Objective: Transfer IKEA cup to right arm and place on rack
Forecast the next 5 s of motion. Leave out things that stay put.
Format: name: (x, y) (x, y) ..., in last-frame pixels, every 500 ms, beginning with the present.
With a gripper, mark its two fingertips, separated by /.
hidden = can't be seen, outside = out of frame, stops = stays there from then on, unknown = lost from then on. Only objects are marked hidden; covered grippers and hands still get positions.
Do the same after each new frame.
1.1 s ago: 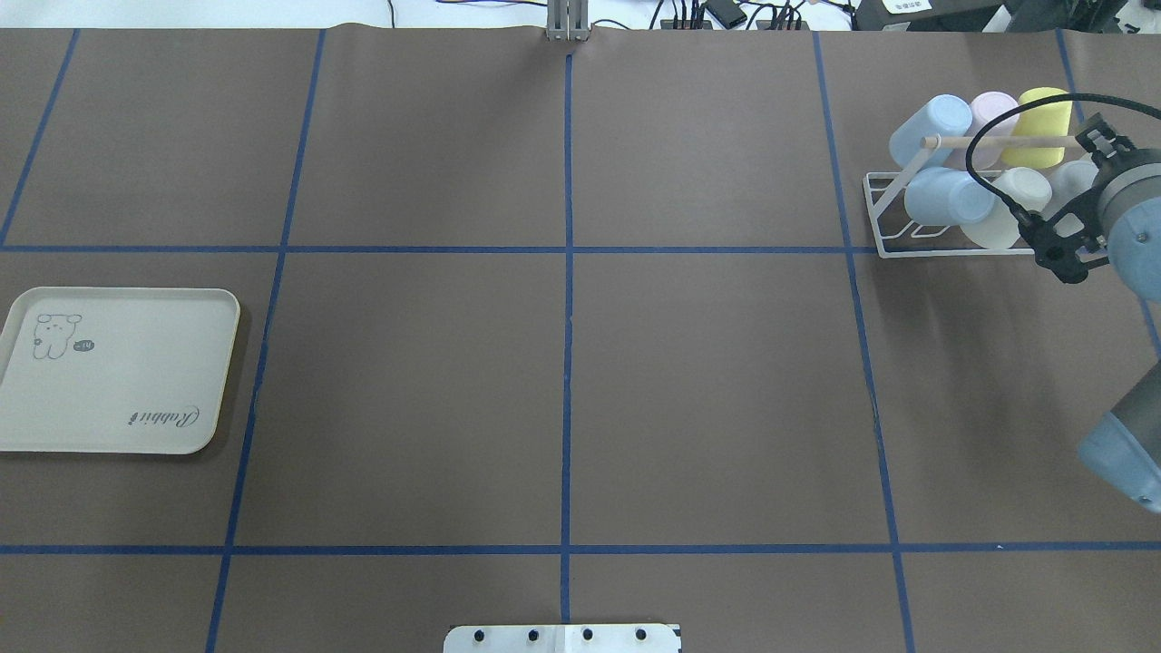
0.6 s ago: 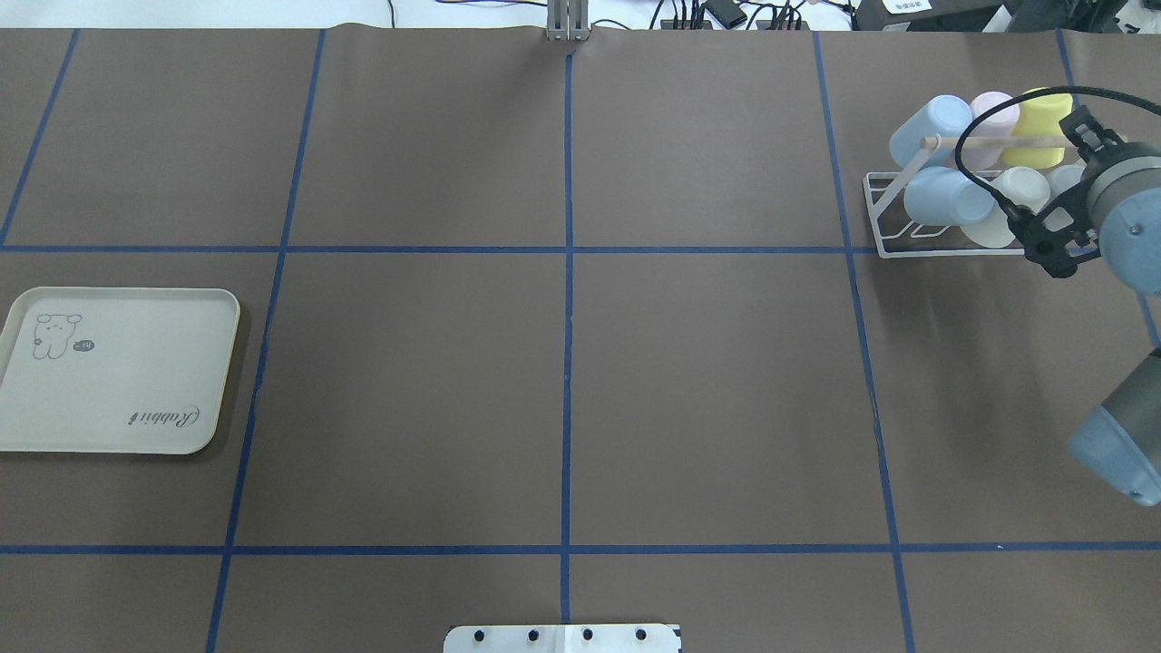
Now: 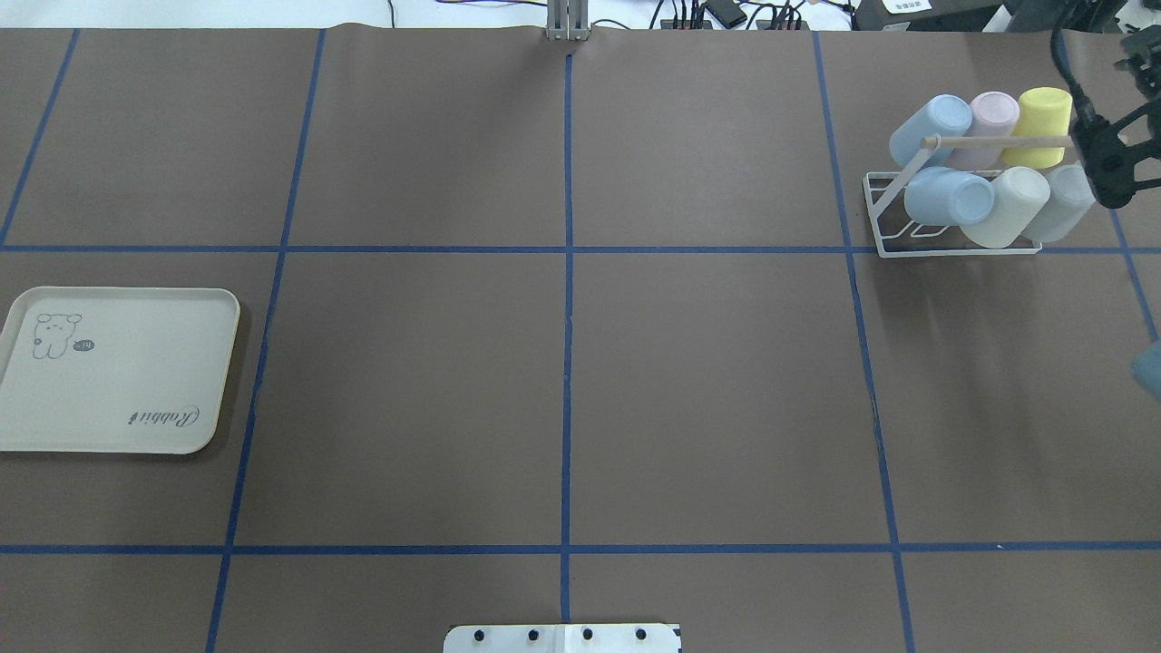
robot's right gripper: (1151, 139)/(1126, 63) outside outside outside outside outside stops

